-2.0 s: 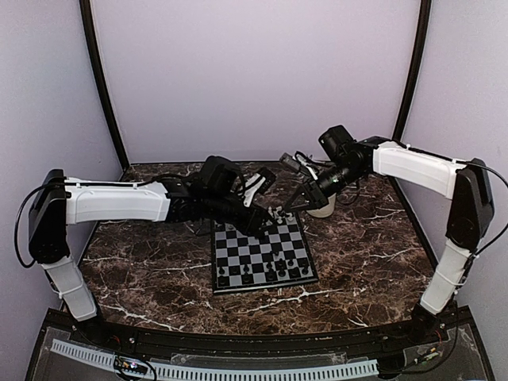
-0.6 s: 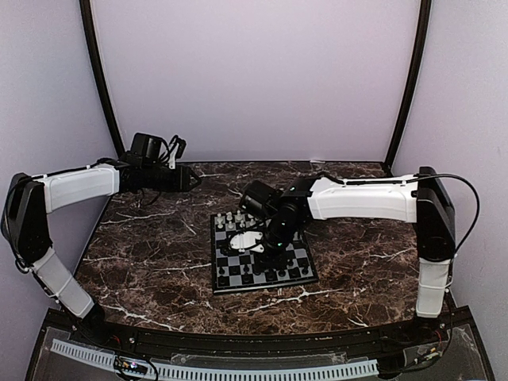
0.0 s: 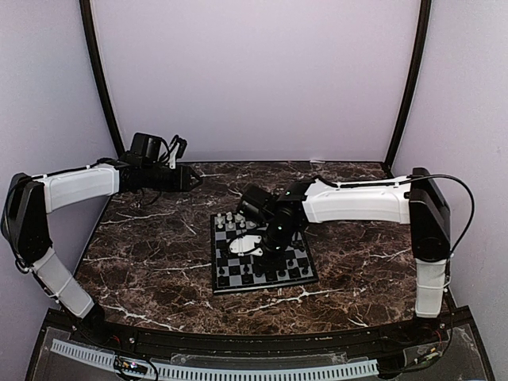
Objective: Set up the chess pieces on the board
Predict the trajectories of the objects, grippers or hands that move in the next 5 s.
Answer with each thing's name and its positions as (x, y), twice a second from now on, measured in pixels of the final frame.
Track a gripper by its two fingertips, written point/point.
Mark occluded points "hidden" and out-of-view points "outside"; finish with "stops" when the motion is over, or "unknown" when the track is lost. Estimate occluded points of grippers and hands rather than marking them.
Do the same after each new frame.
black chess piece: (259, 271) (267, 268) (275, 265) (277, 265) (271, 268) (268, 270) (267, 274) (265, 275) (264, 277) stops
left gripper: (199, 184)/(202, 179) (201, 186)/(203, 181) (202, 188)/(205, 184) (203, 189)/(206, 185) (204, 189)/(207, 185) (204, 190)/(208, 186) stops
right gripper: (256, 269)/(262, 271) (265, 266)/(270, 268) (272, 262)/(278, 265) (274, 262)/(280, 265) (269, 265)/(274, 268) (266, 268)/(272, 270) (265, 271)/(270, 274) (263, 273)/(269, 275) (261, 275)/(267, 277) (260, 274)/(266, 277) (258, 271)/(266, 274)

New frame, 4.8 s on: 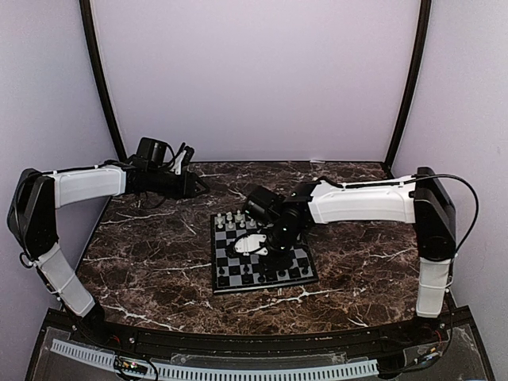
black chess knight: hidden hidden hidden hidden (261, 236) (261, 236) (261, 236) (261, 236) (261, 236) (261, 234) (257, 209)
left gripper: (206, 192)/(210, 189) (207, 192)/(210, 189) (207, 192)/(210, 189) (209, 194)/(213, 190) (241, 214)/(248, 206) (232, 214)/(239, 208) (220, 205)/(225, 199) (217, 204)/(221, 199) (217, 204)/(221, 199) (220, 207)/(224, 201) (232, 212)/(236, 203)
right gripper: (259, 271)/(266, 274) (256, 271)/(265, 275) (257, 274)/(267, 277) (258, 269)/(268, 272) (303, 222)/(310, 227) (291, 227)/(299, 231) (273, 232)/(283, 237) (261, 235)/(271, 239) (259, 235)/(267, 240) (259, 234)/(264, 237) (257, 207)/(260, 211)

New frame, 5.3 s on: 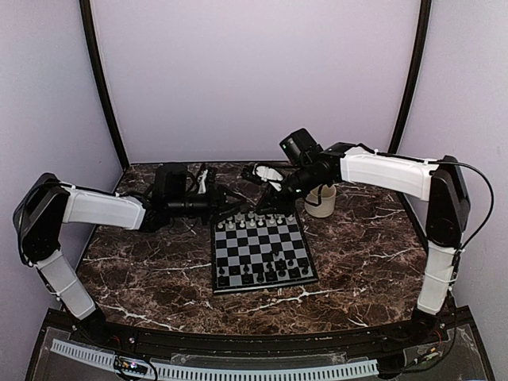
black chess knight: (257, 209) (256, 209) (256, 209) (251, 205) (244, 230) (237, 256) (231, 279) stops
left gripper: (240, 210)/(245, 199) (251, 211)/(253, 204) (253, 210)/(254, 206) (249, 206)/(251, 203) (242, 233)/(245, 229) (234, 260)/(239, 256) (227, 283)/(234, 279) (229, 283)/(236, 279) (229, 283)/(239, 278) (231, 268)/(244, 262) (231, 232)/(239, 224)
right gripper: (257, 207)/(260, 211) (256, 207)/(260, 211) (256, 206)/(260, 213) (297, 208)/(304, 214) (306, 213)/(314, 219) (315, 218)/(323, 223) (323, 222)/(331, 227) (323, 224)/(330, 229) (322, 225)/(330, 229) (320, 220)/(328, 225) (293, 232)/(302, 237)

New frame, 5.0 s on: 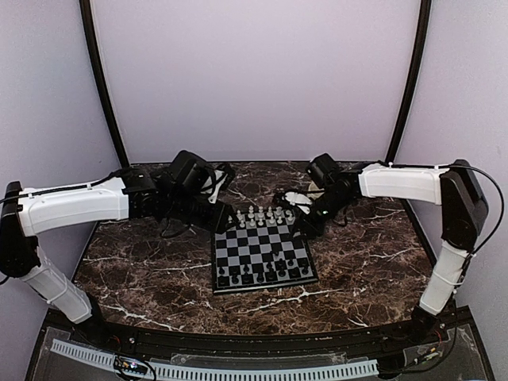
black chess pawn: (276, 253) (276, 253) (276, 253) (276, 253) (272, 240) (265, 230) (264, 226) (264, 224) (264, 222) (261, 223) (249, 224)
left gripper: (231, 229)/(239, 221) (220, 218)/(225, 209) (220, 218)/(225, 209) (220, 218)/(226, 210) (230, 213)/(235, 206) (249, 214)/(253, 206) (257, 221)/(261, 212) (260, 223)/(262, 215) (264, 224)/(265, 218) (261, 225)/(262, 221) (247, 227)/(250, 223)
right gripper: (291, 233)/(299, 238) (274, 250)/(283, 253) (273, 251)/(281, 255) (273, 252)/(279, 256) (270, 239)/(274, 243) (264, 228)/(268, 232) (263, 225)/(267, 229) (263, 222)/(267, 226) (264, 220)/(268, 225) (280, 219)/(286, 225) (328, 218)/(335, 223)

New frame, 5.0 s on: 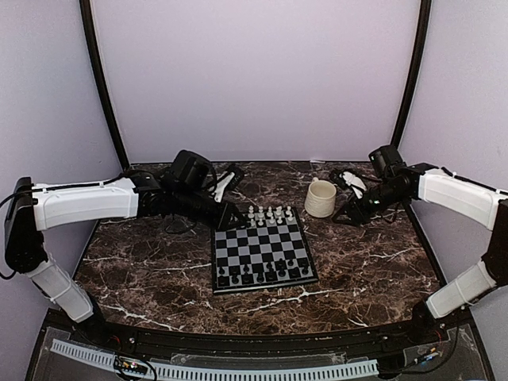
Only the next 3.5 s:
black chess pawn: (248, 225) (241, 260) (251, 260) (256, 264) stops
left gripper: (246, 227)/(249, 223) (237, 262)/(243, 258) (248, 262)/(254, 258) (253, 265)/(259, 261) (254, 267)/(260, 263) (253, 267)/(263, 261) (242, 243)/(252, 236) (194, 181)/(201, 171)
right gripper: (333, 218)/(340, 223) (341, 221)/(348, 225) (341, 220)/(348, 225) (340, 221)/(347, 226) (339, 221)/(346, 226) (338, 220)/(345, 225) (339, 193)/(346, 199) (352, 159)/(360, 167)

